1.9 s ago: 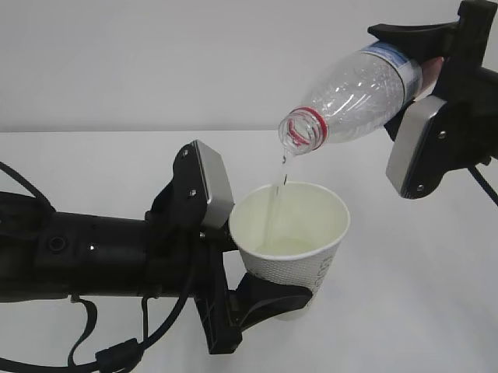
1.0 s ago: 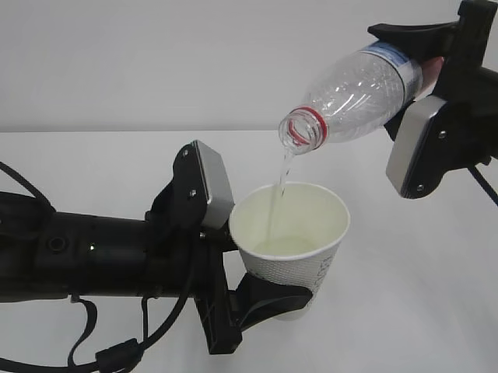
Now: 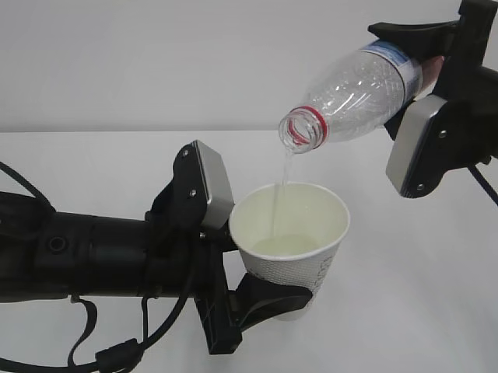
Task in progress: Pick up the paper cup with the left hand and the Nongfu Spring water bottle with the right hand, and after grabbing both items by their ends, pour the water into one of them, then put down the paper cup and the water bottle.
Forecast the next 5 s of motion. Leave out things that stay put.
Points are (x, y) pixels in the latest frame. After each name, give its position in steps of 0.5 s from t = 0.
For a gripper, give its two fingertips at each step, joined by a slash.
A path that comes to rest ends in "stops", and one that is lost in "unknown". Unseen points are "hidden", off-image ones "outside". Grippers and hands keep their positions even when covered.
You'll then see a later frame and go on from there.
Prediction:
robot's left gripper: (284, 247)/(303, 294) (284, 247)/(303, 294) (285, 253)/(303, 303) stops

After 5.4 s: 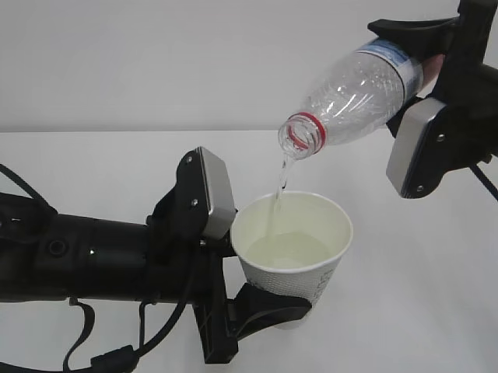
clear water bottle with red label: (375, 90) (375, 90) (375, 90) (375, 89) (375, 89) (375, 89) (376, 87) (377, 83) (379, 77) (383, 63) (395, 46)
robot's right gripper: (366, 80)/(378, 30) (366, 80)/(378, 29) (366, 80)/(379, 29) (367, 79)/(379, 29) (367, 79)/(379, 29) (367, 79)/(379, 29) (367, 78)/(379, 27) (368, 77)/(381, 26) (369, 75)/(386, 24) (367, 75)/(391, 22) (365, 72)/(395, 24)

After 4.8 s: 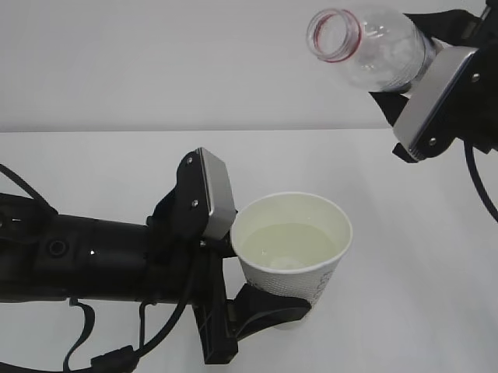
clear water bottle with red label: (387, 53) (403, 40) (407, 36) (418, 41) (441, 64) (456, 87) (457, 99) (444, 102) (425, 97) (400, 100) (379, 116)
robot's right gripper: (366, 73)/(394, 23) (364, 70)/(397, 26) (362, 67)/(398, 29) (363, 61)/(401, 33) (400, 83)/(441, 67) (423, 111)/(465, 101) (416, 117)/(457, 108) (401, 125)/(439, 116) (386, 119)/(422, 111) (366, 122)/(399, 116) (351, 135)/(381, 129)

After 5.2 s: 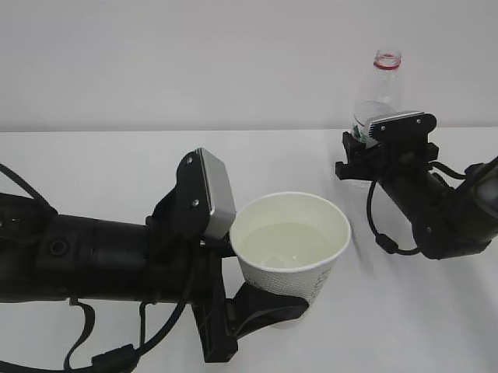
white paper cup: (289, 256) (288, 256) (288, 256) (287, 255) (287, 255) (287, 255) (286, 249) (279, 226) (272, 202) (230, 163) (175, 141)
clear water bottle with red label: (373, 123) (373, 127) (376, 127) (381, 131) stops
robot's left gripper: (283, 254)/(301, 304) (281, 255)/(298, 304) (280, 255)/(298, 304) (280, 254)/(298, 303) (280, 254)/(298, 303) (280, 254)/(298, 303) (280, 254)/(298, 303) (278, 245)/(299, 289) (264, 204)/(290, 241) (219, 167)/(249, 192) (167, 146)/(197, 164)
robot's right gripper: (348, 141)/(377, 135) (345, 145)/(380, 138) (346, 144)/(382, 136) (355, 145)/(394, 137) (364, 117)/(405, 109) (386, 109)/(432, 100) (407, 138)/(455, 126) (421, 154)/(471, 142) (419, 154)/(469, 143) stops

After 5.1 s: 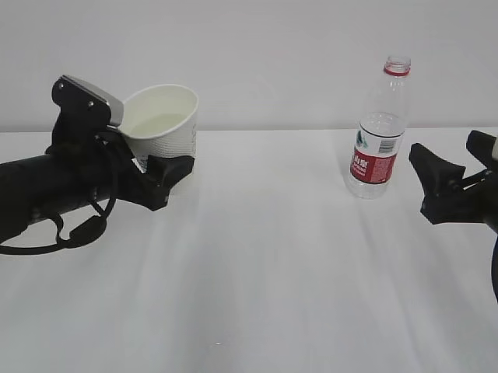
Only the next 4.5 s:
white paper cup: (162, 135) (134, 142) (73, 127) (54, 134) (67, 149) (82, 152) stops
robot's left gripper: (158, 145)/(188, 162) (126, 153)/(157, 164) (69, 139)/(104, 143) (52, 147)/(87, 149) (65, 165)/(98, 166) (77, 163)/(108, 163) (78, 163)/(111, 163) (74, 176)/(112, 176) (51, 181)/(93, 182) (20, 176)/(66, 178)
robot's right gripper: (416, 155)/(466, 143) (415, 155)/(464, 143) (414, 155)/(464, 143) (414, 155)/(463, 143) (414, 155)/(463, 143) (414, 155)/(463, 143) (413, 156)/(462, 143) (412, 156)/(461, 143) (408, 158)/(456, 143) (410, 170)/(458, 158)

